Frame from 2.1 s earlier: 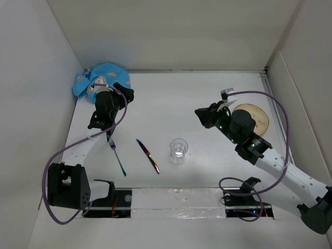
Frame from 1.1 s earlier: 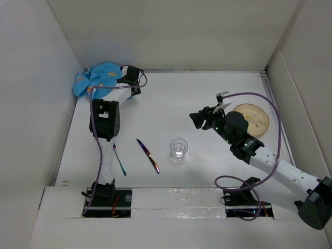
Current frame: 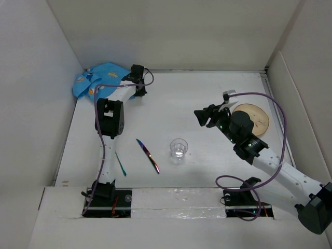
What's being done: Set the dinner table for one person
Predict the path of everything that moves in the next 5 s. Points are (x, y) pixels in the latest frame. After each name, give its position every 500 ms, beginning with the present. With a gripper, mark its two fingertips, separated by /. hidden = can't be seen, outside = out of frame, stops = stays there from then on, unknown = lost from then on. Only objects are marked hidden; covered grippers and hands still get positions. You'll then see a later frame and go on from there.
blue patterned cloth placemat: (103, 82) (102, 82) (102, 82) (105, 83) (117, 86) (151, 96) (164, 99) (164, 99) (164, 99) (165, 101) (166, 102)
robot's left gripper: (141, 95)/(142, 95) (129, 98)/(136, 96) (127, 95)/(137, 93) (131, 95)/(133, 95) (152, 98)/(154, 98) (174, 101)/(184, 102) (134, 110)/(146, 105) (137, 110)/(149, 103) (140, 113)/(150, 105) (139, 112)/(147, 103) (142, 109)/(142, 107)
robot's right gripper: (195, 110)/(203, 108) (193, 112)/(200, 110) (192, 112)/(200, 110) (194, 111)/(202, 109) (201, 109)/(201, 109) (202, 110)/(211, 110) (192, 120)/(200, 120) (191, 116)/(199, 117) (193, 116)/(194, 116) (197, 119)/(197, 119) (198, 119)/(198, 119)

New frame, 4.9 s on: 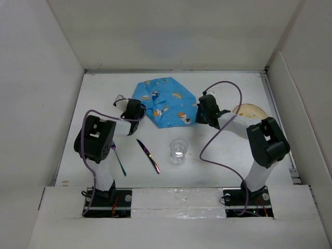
blue patterned cloth placemat: (166, 102) (167, 102) (167, 92) (172, 80) (175, 99) (175, 101) (175, 101) (175, 101) (175, 101) (175, 101) (176, 96)
robot's left gripper: (141, 109)/(143, 108) (126, 82)/(127, 81) (120, 73)/(121, 72) (110, 74)/(111, 63) (128, 103)/(134, 97) (147, 122)/(158, 117) (162, 124)/(169, 116) (163, 122)/(166, 116) (163, 120)/(165, 115) (164, 117)/(164, 115) (128, 71)/(128, 70)
robot's right gripper: (198, 119)/(198, 119) (206, 104)/(206, 104) (216, 84)/(216, 84) (222, 74)/(222, 74) (217, 109)/(217, 109) (219, 106)/(219, 106) (217, 106)/(217, 106) (216, 106)/(216, 106) (216, 106)/(216, 106) (216, 106)/(216, 106) (222, 88)/(222, 88)

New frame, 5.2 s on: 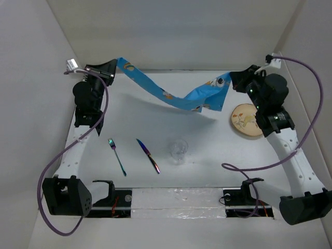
blue patterned cloth placemat: (176, 93) (176, 88) (169, 86) (168, 95) (169, 106) (170, 110) stops
beige bird plate: (250, 120) (250, 120) (250, 120) (250, 120) (250, 120) (250, 120) (250, 120) (250, 120) (250, 120) (250, 117) (250, 113)
robot's left gripper: (115, 60)/(115, 59) (113, 58)/(113, 57) (108, 64)/(108, 63) (121, 118)/(121, 117) (115, 123)/(115, 122) (115, 133)/(116, 132) (114, 133)/(119, 126) (118, 106)/(120, 106) (125, 121)/(131, 122) (119, 122)/(126, 122) (117, 122)/(124, 122)
robot's right gripper: (231, 72)/(231, 72) (230, 46)/(230, 46) (223, 63)/(223, 63) (217, 118)/(217, 118) (221, 126)/(221, 126) (224, 129)/(224, 129) (222, 129)/(228, 132) (251, 113)/(262, 124) (256, 131)/(262, 141) (258, 129)/(259, 133) (262, 129)/(262, 129)

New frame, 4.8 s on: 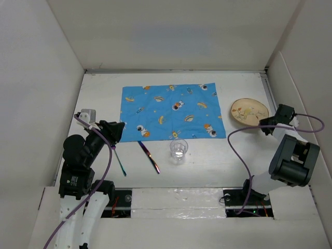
beige bird plate: (250, 113) (250, 114) (246, 102) (190, 103) (168, 103) (168, 108) (169, 112) stops
clear drinking glass: (178, 149) (178, 149) (178, 149) (178, 149) (178, 149) (178, 149) (178, 149) (178, 149) (179, 149) (190, 124) (203, 94)
robot's right gripper: (261, 126)/(261, 126) (261, 127)/(261, 127) (260, 114)/(260, 114) (209, 108)/(209, 108) (184, 107)/(184, 107) (183, 109)/(183, 109) (183, 113)/(185, 116) (191, 109)/(193, 110) (186, 136)/(192, 134) (189, 142)/(189, 142) (211, 94)/(211, 94)

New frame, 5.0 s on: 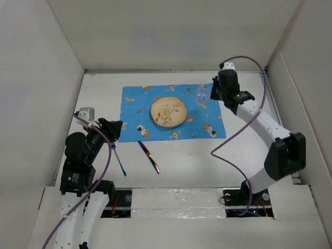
clear drinking glass: (203, 94) (205, 89) stops
iridescent knife: (148, 156) (148, 156) (148, 156) (148, 156) (148, 156) (148, 156) (148, 156) (148, 156) (150, 156) (162, 155) (182, 120)
robot's left gripper: (115, 121)/(121, 121) (115, 121)/(122, 121) (115, 121)/(122, 120) (113, 120)/(116, 120) (108, 121)/(112, 121) stops
robot's right gripper: (211, 94)/(211, 94) (216, 83)/(216, 83) (213, 85)/(217, 86) (210, 82)/(210, 82) (155, 156)/(160, 152) (149, 163)/(154, 157) (149, 159)/(153, 155) (148, 159)/(150, 156) (152, 158)/(153, 157) (164, 155)/(165, 155) (190, 112)/(191, 112)

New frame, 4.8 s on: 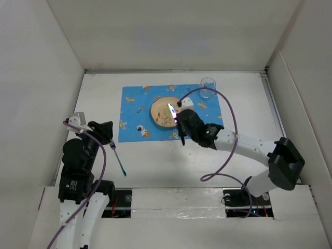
iridescent knife: (177, 124) (193, 113) (197, 111) stops
iridescent fork: (117, 157) (117, 157) (117, 157) (117, 157) (117, 157) (117, 157) (117, 157) (120, 156) (121, 123) (139, 107) (142, 112)
robot's left gripper: (107, 122)/(111, 121) (107, 122)/(111, 121) (107, 122)/(111, 121) (106, 122)/(113, 121) (116, 125)/(121, 122) (114, 144)/(121, 140) (114, 154)/(119, 151) (118, 152)/(120, 151) (115, 112)/(117, 111) (145, 103)/(146, 103) (139, 105)/(140, 105)
robot's right gripper: (178, 126)/(179, 126) (197, 111)/(198, 111) (199, 112)/(199, 112) (196, 113)/(201, 113) (199, 110)/(199, 110) (202, 122)/(204, 121) (209, 122)/(212, 121) (211, 121)/(214, 120) (207, 124)/(210, 123) (205, 125)/(208, 124) (203, 125)/(207, 124)

